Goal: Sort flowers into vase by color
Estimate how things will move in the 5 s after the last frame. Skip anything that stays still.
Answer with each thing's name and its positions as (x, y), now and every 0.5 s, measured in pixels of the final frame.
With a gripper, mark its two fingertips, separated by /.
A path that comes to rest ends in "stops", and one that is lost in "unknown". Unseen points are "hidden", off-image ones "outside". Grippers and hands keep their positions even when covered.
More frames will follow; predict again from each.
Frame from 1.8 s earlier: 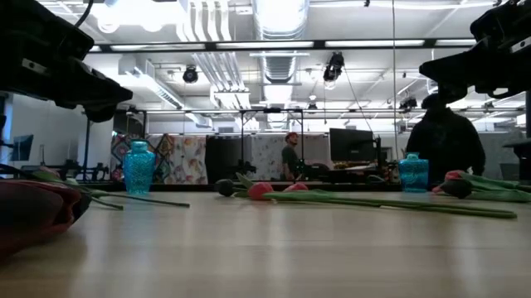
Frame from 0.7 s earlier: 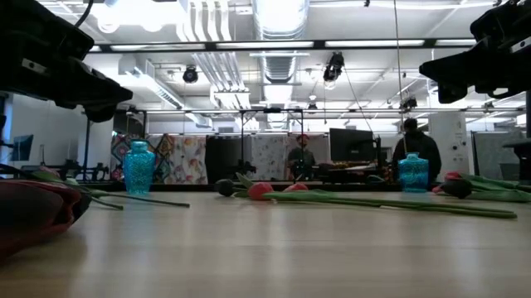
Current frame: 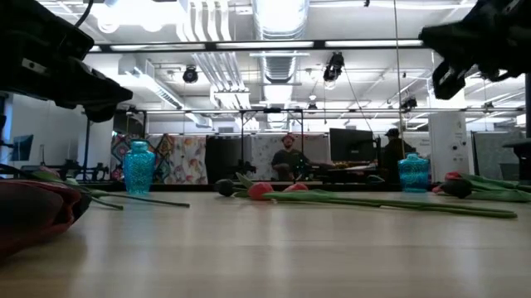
red tulip: (365, 199) (365, 199) (365, 199) (365, 199) (364, 199) (363, 199) (368, 135) (372, 81) (382, 91) (392, 101) (402, 121)
short blue glass vase: (413, 173) (413, 173) (413, 173) (413, 173) (413, 173) (413, 173) (413, 173) (413, 173) (413, 173) (413, 173) (434, 172)
robot's right gripper: (413, 68)/(411, 70) (334, 156)/(337, 159) (292, 190)/(306, 185) (293, 208)/(306, 203) (299, 200)/(311, 199) (305, 209)/(309, 209) (320, 112)/(320, 112) (361, 56)/(361, 56) (382, 61)/(382, 61) (389, 84)/(389, 84) (391, 105)/(392, 105)

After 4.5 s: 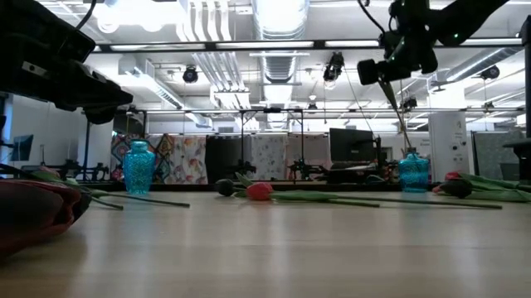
red tulip: (392, 101) (402, 121) (406, 118) (410, 115) (413, 115) (416, 114) (424, 109) (422, 110) (416, 112) stops
short blue glass vase: (413, 173) (434, 172) (439, 172) stops
robot's right gripper: (389, 84)/(389, 84) (391, 105)/(392, 105) (394, 93)/(395, 93) (396, 87)/(397, 87) (397, 93)/(397, 93) (395, 93)/(401, 92) (413, 77)/(424, 74) (423, 90)/(437, 86) (457, 98)/(478, 99) (459, 147)/(479, 149) (475, 183)/(493, 175)

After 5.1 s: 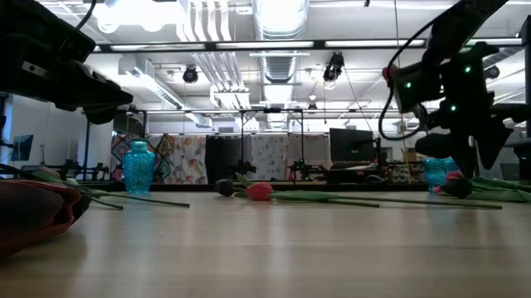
red tulip: (499, 185) (491, 191) (458, 193) (459, 193) (460, 194) (445, 180) (439, 105) (443, 64) (453, 59) (446, 66) (438, 82)
red tulip: (491, 194) (491, 194) (473, 195) stops
dark mauve tulip: (509, 190) (509, 191) (496, 194) stops
black tulip: (499, 195) (497, 195) (470, 197) stops
robot's right gripper: (477, 187)/(494, 178) (475, 207)/(488, 201) (421, 172)/(432, 170) (421, 189)/(430, 186) (425, 209)/(433, 207) (404, 182)/(404, 182) (394, 71)/(394, 71) (425, 24)/(425, 24) (446, 25)/(446, 25) (437, 42)/(437, 42) (429, 58)/(429, 58)

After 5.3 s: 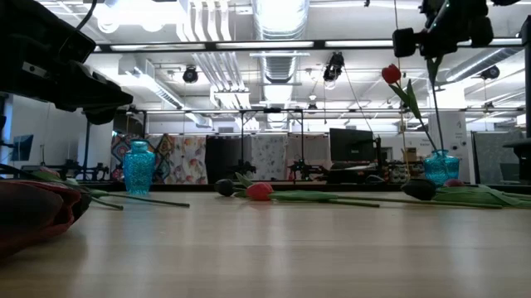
red tulip: (434, 91) (437, 102) (436, 110) (437, 111) (438, 110) (437, 114) (438, 115) (438, 116) (438, 116) (438, 116) hidden
robot's right gripper: (430, 61)/(430, 61) (433, 77)/(434, 77) (429, 87)/(430, 87) (430, 87)/(430, 87) (429, 81)/(434, 80) (425, 82)/(435, 81) (424, 73)/(433, 73) (415, 85)/(422, 88) (421, 118)/(429, 123) (452, 176)/(463, 174) (461, 210)/(472, 205)

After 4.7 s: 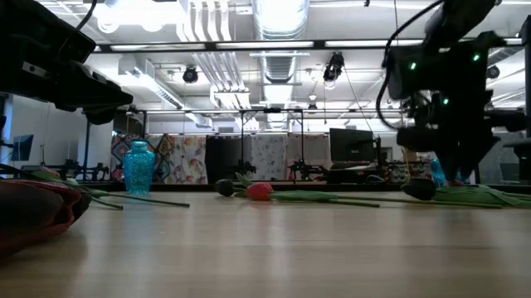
red tulip: (473, 195) (473, 196) (465, 196) (465, 196) (465, 196) (427, 142) (373, 140) (383, 100) (393, 61) (403, 75) (412, 65)
dark mauve tulip: (496, 194) (496, 194) (490, 195) (490, 195) (490, 195) (446, 151) (405, 151) (393, 125) (382, 100) hidden hidden
robot's right gripper: (457, 192)/(469, 189) (457, 209)/(469, 206) (523, 172)/outside outside outside (440, 151)/(440, 151) (373, 146)/(373, 146) (339, 117)/(339, 117) (374, 43)/(374, 43) (383, 80)/(383, 80) (369, 49)/(369, 49)

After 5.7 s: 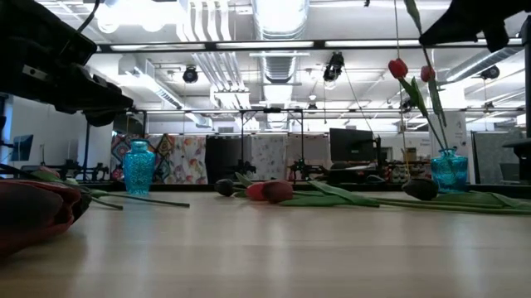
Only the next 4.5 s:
red tulip: (424, 50) (444, 44) (453, 52) (453, 67) (446, 74) (446, 72) (444, 83) (439, 95) (438, 107) (436, 113)
robot's right gripper: (423, 49)/(423, 49) (443, 36)/(443, 36) (449, 62)/(449, 62) (451, 73)/(451, 73) (451, 80)/(451, 80) (450, 77)/(450, 77) (449, 87)/(449, 87) (443, 96)/(443, 95) (442, 111)/(442, 111) (437, 116)/(444, 114)

